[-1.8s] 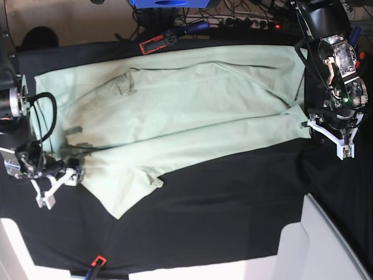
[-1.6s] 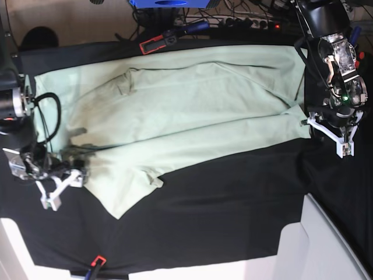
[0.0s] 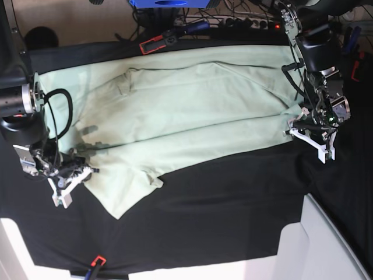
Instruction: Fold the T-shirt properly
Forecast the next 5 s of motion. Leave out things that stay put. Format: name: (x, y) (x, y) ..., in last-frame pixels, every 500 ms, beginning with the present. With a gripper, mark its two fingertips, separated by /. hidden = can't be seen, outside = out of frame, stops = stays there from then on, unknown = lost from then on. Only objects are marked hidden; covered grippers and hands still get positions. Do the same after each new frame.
light green T-shirt: (165, 114) (168, 117) (171, 122) (172, 129) (173, 132) (172, 130) (171, 129) (172, 127) (172, 125) stops
robot's left gripper: (311, 130)/(294, 135) (299, 136)/(299, 137) (316, 166)/(316, 166) (317, 172)/(316, 172) (318, 178)/(317, 178) (317, 175)/(317, 175) (318, 169)/(317, 169) stops
robot's right gripper: (90, 172)/(89, 172) (90, 172)/(89, 171) (90, 185)/(90, 185) (80, 199)/(80, 198) (76, 208)/(75, 208) (70, 200)/(70, 200) (74, 198)/(73, 198) (74, 198)/(73, 198) (85, 184)/(85, 184) (88, 185)/(79, 185) (86, 184)/(77, 185)

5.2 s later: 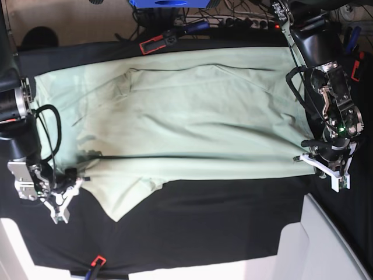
light green T-shirt: (172, 124) (172, 123) (172, 123) (172, 123) (172, 123) (172, 127) (173, 132) (172, 129) (167, 119) (164, 109) (160, 105)
robot's left gripper: (318, 169)/(317, 169) (317, 169)/(317, 169) (318, 169)/(317, 169) (317, 169)/(316, 169) (317, 169)/(316, 169) (318, 171)/(317, 171) (321, 172)/(320, 172) (320, 167)/(320, 168) (320, 142)/(319, 142) (308, 122)/(307, 122) (311, 110)/(310, 110)
robot's right gripper: (79, 183)/(69, 184) (76, 182)/(75, 182) (84, 177)/(61, 180) (84, 169)/(71, 171) (79, 169)/(78, 169) (82, 198)/(81, 198) (66, 202)/(66, 202) (70, 198)/(69, 199) (73, 178)/(72, 178) (68, 156)/(67, 157) (70, 148)/(69, 148)

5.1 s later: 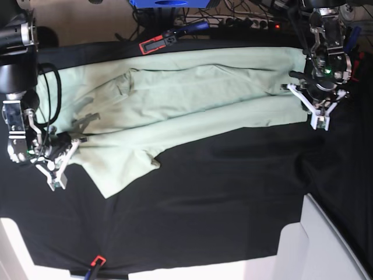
robot's left gripper: (306, 105)/(305, 105) (304, 106)/(303, 106) (337, 119)/(320, 117) (342, 115)/(325, 114) (341, 109)/(324, 108) (340, 110)/(323, 108) stops
robot's right gripper: (70, 148)/(69, 149) (71, 141)/(65, 142) (72, 179)/(55, 181) (86, 185)/(61, 187) (109, 179)/(85, 180) (116, 176)/(91, 178) (117, 174)/(112, 174) (117, 173)/(116, 174) (98, 160)/(97, 160) (90, 134)/(89, 135) (91, 123)/(89, 123)

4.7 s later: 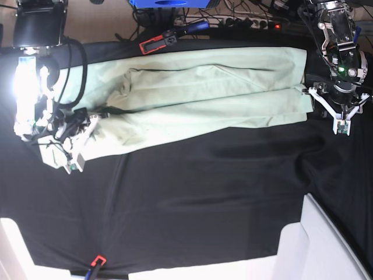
light green T-shirt: (161, 100) (161, 100) (161, 100) (161, 100) (161, 100) (161, 100) (161, 100) (161, 100) (160, 100) (151, 101) (142, 102)
robot's left gripper: (340, 112)/(323, 111) (341, 112)/(324, 111) (341, 113)/(324, 111) (334, 102)/(314, 103) (321, 97)/(303, 102) (309, 83)/(287, 87) (305, 93)/(285, 98) (292, 89)/(283, 91) (283, 88)/(281, 88) (261, 90)/(259, 90) (213, 103)/(211, 102)
robot's right gripper: (90, 127)/(89, 127) (82, 123)/(72, 122) (71, 133)/(58, 128) (84, 114)/(83, 114) (88, 112)/(87, 112) (88, 109)/(87, 109) (88, 108)/(87, 108) (88, 108)/(87, 108) (88, 107)/(87, 107) (88, 105)/(88, 105) (89, 103)/(88, 103)

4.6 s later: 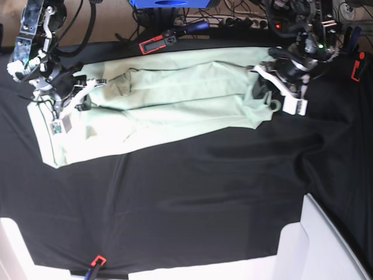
light green T-shirt: (149, 101) (140, 102) (130, 104) (126, 105) stops
robot's left gripper: (254, 92)/(252, 92) (201, 105)/(199, 104) (170, 114)/(167, 113) (156, 120)/(154, 119) (147, 128)/(129, 121) (234, 143)/(233, 143) (345, 87)/(345, 87) stops
robot's right gripper: (88, 105)/(88, 105) (89, 103)/(88, 103) (89, 102)/(88, 103) (89, 102)/(88, 102) (88, 103)/(88, 103) (125, 102)/(125, 102) (179, 83)/(177, 84) (180, 84)/(157, 82) (175, 85)/(159, 84) (151, 83)/(150, 83) (134, 81)/(133, 80)

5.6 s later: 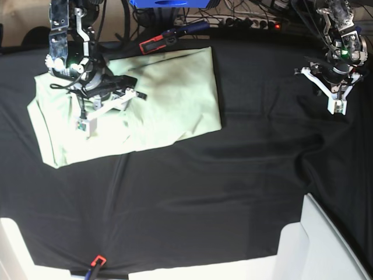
light green T-shirt: (123, 105) (123, 105) (123, 105) (123, 105) (123, 105) (127, 107) (142, 111) (150, 113) stops
robot's left gripper: (322, 89)/(315, 88) (307, 97)/(289, 99) (252, 102)/(236, 100) (210, 97)/(195, 93) (197, 100)/(183, 99) (191, 114)/(190, 114) (217, 122)/(216, 122) (231, 129)/(221, 129) (280, 140)/(266, 140) (324, 123)/(310, 125) (325, 116)/(311, 119)
robot's right gripper: (128, 101)/(112, 95) (108, 105)/(92, 98) (97, 106)/(81, 100) (98, 106)/(82, 100) (98, 105)/(82, 100) (98, 103)/(81, 98) (74, 112)/(59, 104) (74, 115)/(58, 107) (56, 135)/(28, 128) (60, 116)/(37, 113) (60, 120)/(44, 110)

